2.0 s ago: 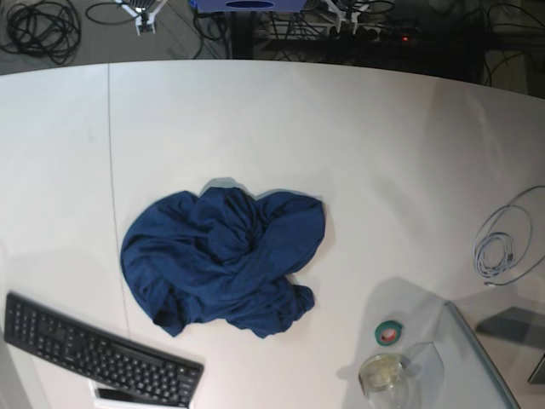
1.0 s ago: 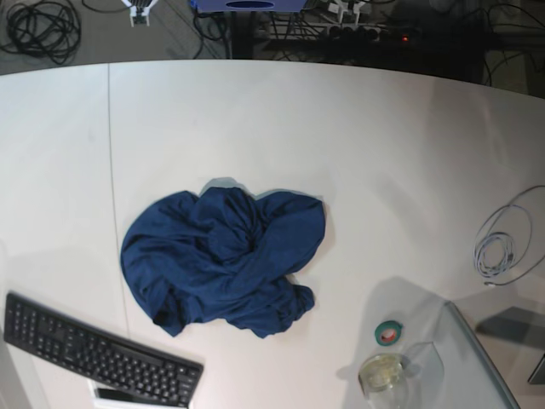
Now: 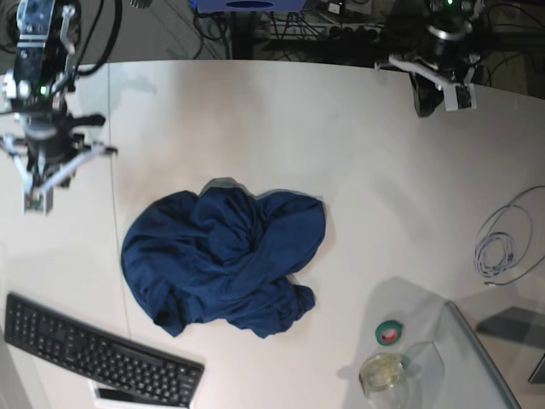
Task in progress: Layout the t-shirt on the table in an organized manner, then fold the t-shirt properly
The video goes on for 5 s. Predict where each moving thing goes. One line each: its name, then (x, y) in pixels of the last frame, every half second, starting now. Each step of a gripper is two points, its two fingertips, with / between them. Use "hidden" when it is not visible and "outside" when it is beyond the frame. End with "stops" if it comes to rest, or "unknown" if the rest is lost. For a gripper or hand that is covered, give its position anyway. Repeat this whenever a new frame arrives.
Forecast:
dark blue long-sleeve t-shirt: (222, 258) (222, 258) (222, 258) (222, 258) (222, 258) (216, 254) (209, 248) (204, 236) (204, 228) (200, 228) (194, 227)
robot's left gripper: (420, 111)/(419, 111) (412, 181)/(412, 182) (392, 194)/(387, 194) (400, 187)/(396, 187) (399, 182)/(394, 183) (402, 182)/(397, 182) (364, 198)/(359, 198) (281, 233)/(277, 232) (291, 167)/(288, 165) (301, 165)/(297, 164) (331, 178)/(327, 177)
robot's right gripper: (65, 185)/(65, 185) (141, 288)/(108, 290) (177, 279)/(145, 285) (155, 273)/(154, 273) (187, 277)/(156, 282) (179, 263)/(178, 263) (108, 199)/(107, 199) (109, 226)/(81, 226) (159, 271)/(133, 277) (119, 276)/(117, 277) (69, 278)/(68, 278)

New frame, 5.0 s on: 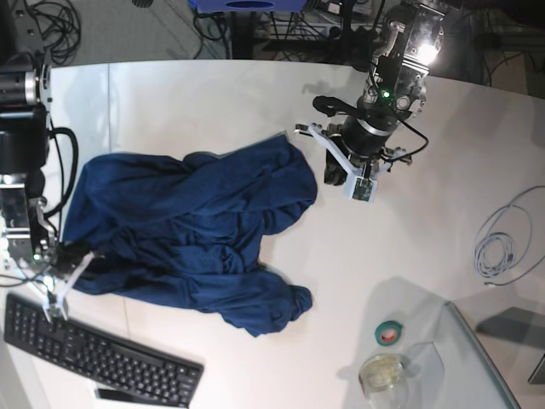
dark blue long-sleeve t-shirt: (194, 227) (189, 226) (188, 226) (179, 220) (160, 209) (152, 204) (152, 204) (146, 204) (143, 198) stops
robot's left gripper: (331, 178)/(327, 177) (347, 180)/(343, 178) (425, 166)/(421, 166) (422, 162)/(418, 162) (419, 157)/(415, 157) (424, 142)/(408, 142) (437, 141)/(396, 141) (438, 143)/(397, 142) (437, 156)/(396, 156) (458, 154)/(418, 156) (480, 138)/(441, 142)
robot's right gripper: (69, 278)/(68, 278) (79, 259)/(48, 258) (114, 233)/(85, 224) (55, 220)/(53, 219) (37, 183)/(17, 175) (176, 163)/(144, 172) (214, 134)/(190, 148) (161, 148)/(159, 149) (108, 114)/(107, 115) (167, 170)/(133, 182) (223, 205)/(193, 219)

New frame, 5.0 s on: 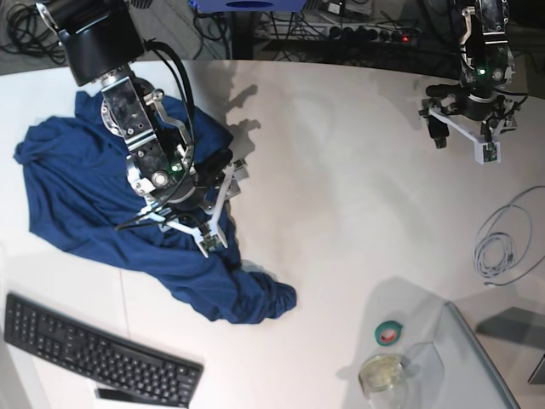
dark blue long-sleeve t-shirt: (143, 197) (143, 197) (155, 193) (184, 184) (196, 180) (196, 180) (196, 180) (202, 178) (216, 172) stops
robot's left gripper: (480, 138)/(441, 142) (478, 138)/(439, 142) (480, 138)/(441, 142) (480, 138)/(441, 142) (478, 126)/(440, 130) (480, 126)/(442, 130) (481, 125)/(442, 129) (481, 126)/(443, 130) (454, 161)/(414, 162) (332, 166)/(331, 166) (353, 154)/(353, 154)
robot's right gripper: (223, 205)/(193, 219) (237, 204)/(208, 219) (292, 194)/(291, 195) (262, 235)/(261, 235) (284, 199)/(257, 221) (319, 147)/(301, 174) (298, 179)/(289, 190) (342, 180)/(340, 182) (333, 182)/(310, 209) (114, 160)/(85, 163) (96, 137)/(76, 135)

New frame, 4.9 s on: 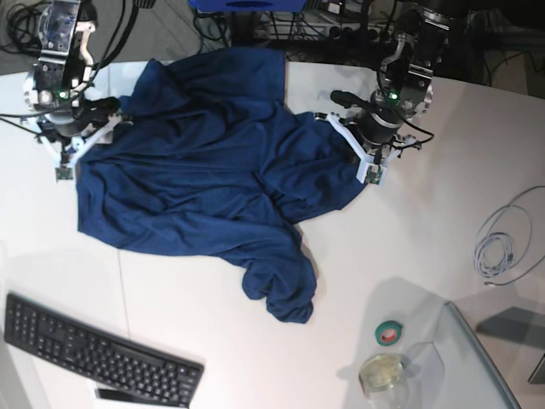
dark blue long-sleeve t-shirt: (216, 170) (198, 180) (191, 185) (184, 191) stops
robot's left gripper: (351, 154)/(351, 154) (353, 176)/(352, 176) (338, 224)/(338, 224) (423, 141)/(423, 141) (405, 132)/(403, 132) (428, 133)/(400, 132) (456, 115)/(430, 117) (455, 116)/(429, 118) (455, 124)/(429, 126) stops
robot's right gripper: (100, 147)/(73, 145) (30, 176)/(29, 176) (21, 221)/(7, 218) (68, 180)/(34, 176) (199, 169)/(164, 185) (274, 185)/(261, 200) (291, 187)/(272, 208) (277, 193)/(275, 196) (269, 185)/(261, 195) (287, 180)/(275, 193) (277, 179)/(276, 179)

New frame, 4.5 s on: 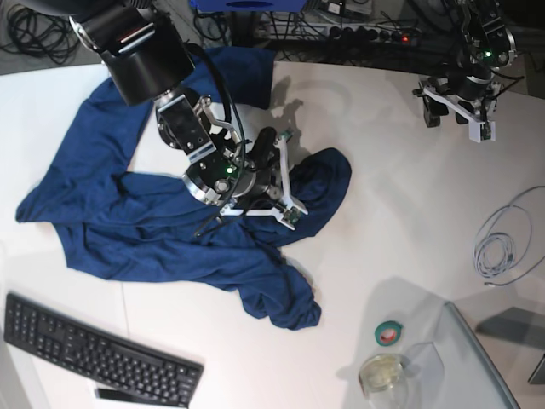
robot's left gripper: (455, 120)/(429, 122) (455, 123)/(429, 125) (455, 123)/(429, 125) (390, 139)/(361, 134) (331, 155)/(298, 157) (324, 149)/(293, 155) (309, 128)/(280, 135) (285, 142)/(265, 147) (305, 151)/(304, 151) (320, 167)/(319, 167) (330, 183)/(329, 183)
robot's right gripper: (287, 180)/(275, 193) (277, 179)/(276, 179) (253, 138)/(252, 139) (264, 136)/(245, 159) (190, 153)/(165, 168) (135, 164)/(109, 174) (129, 165)/(103, 175) (107, 168)/(81, 174) (57, 179)/(37, 172) (50, 185)/(49, 185) (63, 154)/(62, 154)

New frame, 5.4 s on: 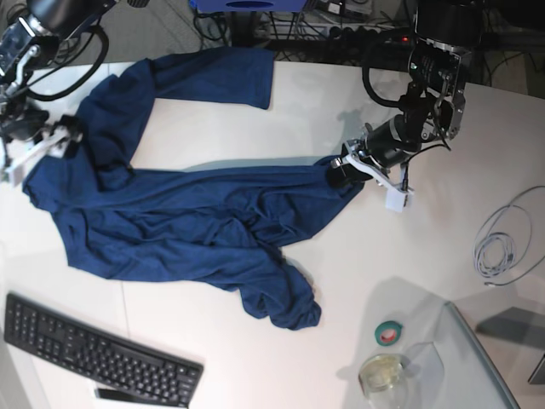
dark blue long-sleeve t-shirt: (183, 191) (183, 190) (179, 191) (175, 201) (175, 226) (176, 287) (179, 319) (181, 275) (215, 219) (239, 201) (240, 200)
robot's left gripper: (331, 181)/(330, 181) (331, 176)/(329, 176) (345, 191)/(344, 191) (366, 267)/(364, 267) (411, 301)/(410, 301) (398, 378)/(397, 378) outside (355, 356)/(354, 356) (383, 218)/(382, 218) (351, 163)/(349, 163) (405, 163)/(403, 163)
robot's right gripper: (68, 159)/(39, 149) (53, 183)/(38, 171) outside outside outside outside outside outside outside (29, 153)/(13, 150) (129, 173)/(115, 175)

